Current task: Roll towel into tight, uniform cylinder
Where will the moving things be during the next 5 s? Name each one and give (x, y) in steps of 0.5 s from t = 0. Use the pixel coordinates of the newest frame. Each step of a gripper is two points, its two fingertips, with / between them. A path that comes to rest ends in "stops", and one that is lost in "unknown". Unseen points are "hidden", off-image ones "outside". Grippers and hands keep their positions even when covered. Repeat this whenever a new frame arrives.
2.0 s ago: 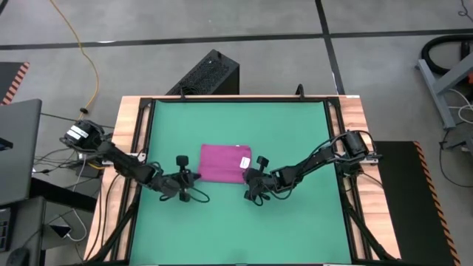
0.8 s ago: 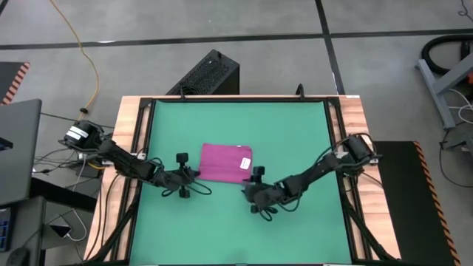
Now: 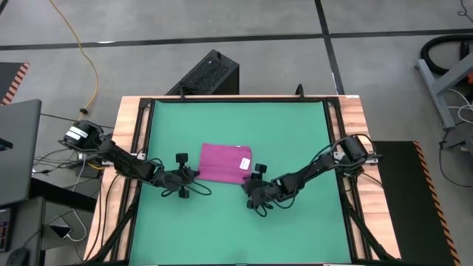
magenta towel with white tag: (225, 163) (223, 166) (225, 170) (226, 179) (227, 186) (227, 188) (227, 189) (228, 190) (227, 190) (224, 188) (222, 186)
robot's left gripper: (200, 173)/(200, 173) (202, 180)/(202, 180) (205, 182)/(205, 182) (207, 186)/(207, 186) (207, 189)/(207, 189) (208, 194)/(208, 194) (208, 195)/(208, 195) (210, 198)/(210, 198) (209, 201)/(209, 201) (208, 203)/(208, 203) (207, 205)/(207, 205)
robot's right gripper: (245, 184)/(247, 176) (247, 181)/(247, 180) (246, 192)/(246, 192) (247, 204)/(247, 203) (247, 211)/(247, 210) (246, 211)/(246, 210) (246, 212)/(246, 211) (247, 210)/(247, 209) (244, 206)/(244, 205) (245, 201)/(245, 200) (241, 189)/(242, 189)

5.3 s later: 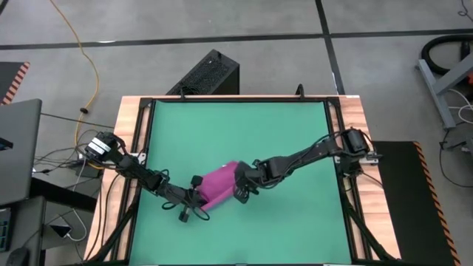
magenta towel with white tag: (220, 185) (217, 185) (213, 184) stops
robot's left gripper: (207, 205)/(207, 205) (206, 205)/(206, 205) (206, 205)/(206, 205) (204, 208)/(204, 208) (196, 207)/(196, 207) (208, 212)/(208, 212) (207, 202)/(207, 202) (204, 201)/(204, 201) stops
robot's right gripper: (239, 185)/(239, 184) (233, 180)/(234, 180) (233, 178)/(233, 177) (233, 178)/(234, 178) (234, 180)/(234, 179) (233, 180)/(234, 180) (233, 181)/(233, 180) (233, 181)/(234, 180) (230, 177)/(233, 173) (234, 167)/(236, 163) (229, 179)/(229, 179)

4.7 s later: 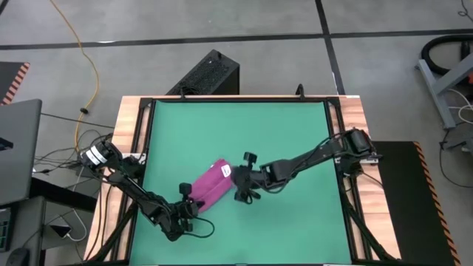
magenta towel with white tag: (211, 185) (211, 185) (211, 185) (211, 185) (211, 185) (214, 190) (217, 196) (219, 200) (218, 198) stops
robot's right gripper: (231, 175)/(232, 171) (230, 177)/(230, 176) (230, 170)/(230, 170) (227, 178)/(227, 177) (228, 175)/(228, 174) (229, 178)/(229, 177) (240, 199)/(240, 198) (230, 204)/(230, 204) (236, 194)/(236, 193) (243, 194)/(243, 193) (238, 197)/(238, 196)

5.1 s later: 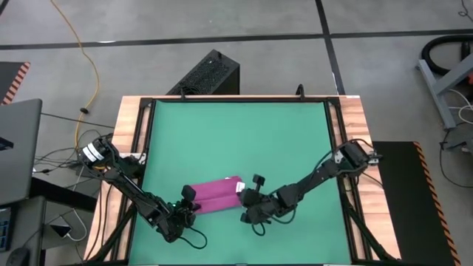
robot's left gripper: (195, 204)/(195, 204) (195, 204)/(195, 204) (195, 204)/(195, 204) (196, 203)/(196, 203) (208, 199)/(208, 199) (213, 195)/(213, 195) (214, 198)/(214, 198) (218, 212)/(218, 212) (219, 208)/(219, 208) stops
robot's right gripper: (237, 195)/(237, 195) (235, 203)/(235, 203) (233, 197)/(233, 197) (236, 198)/(236, 198) (241, 208)/(241, 208) (239, 210)/(239, 210) (238, 208)/(238, 208) (236, 206)/(236, 206) (237, 211)/(237, 210) (238, 225)/(239, 218) (241, 218)/(241, 207)

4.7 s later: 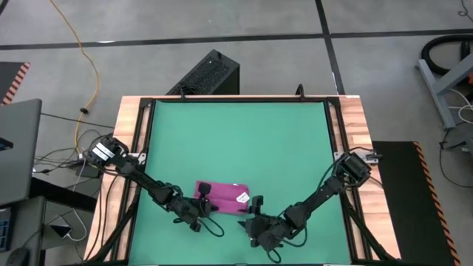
robot's left gripper: (215, 208)/(215, 208) (215, 208)/(215, 208) (215, 208)/(215, 208) (216, 210)/(216, 210) (219, 201)/(219, 201) (218, 198)/(218, 198) (215, 203)/(215, 203) (214, 204)/(214, 204) (213, 207)/(213, 207) stops
robot's right gripper: (238, 224)/(239, 212) (241, 216)/(241, 205) (242, 211)/(242, 202) (243, 208)/(243, 206) (242, 216)/(243, 214) (244, 214)/(245, 213) (243, 211)/(244, 210) (246, 204)/(247, 203) (246, 196)/(247, 195) (238, 199)/(239, 198) (237, 192)/(238, 191)

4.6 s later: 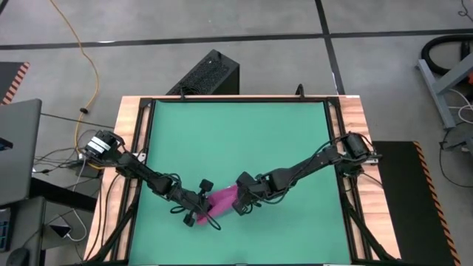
robot's left gripper: (212, 209)/(212, 209) (212, 209)/(212, 209) (209, 209)/(209, 209) (201, 215)/(201, 215) (209, 218)/(209, 218) (204, 205)/(204, 205) (202, 204)/(202, 204) (201, 204)/(201, 204) (201, 205)/(201, 205) (200, 204)/(200, 204) (203, 197)/(203, 197)
robot's right gripper: (237, 198)/(238, 196) (236, 192)/(237, 191) (237, 192)/(238, 191) (237, 192)/(239, 191) (238, 192)/(239, 191) (238, 191)/(239, 190) (237, 189)/(240, 186) (239, 182)/(241, 178) (238, 179)/(240, 175) (228, 184)/(229, 182) (239, 178)/(240, 178)

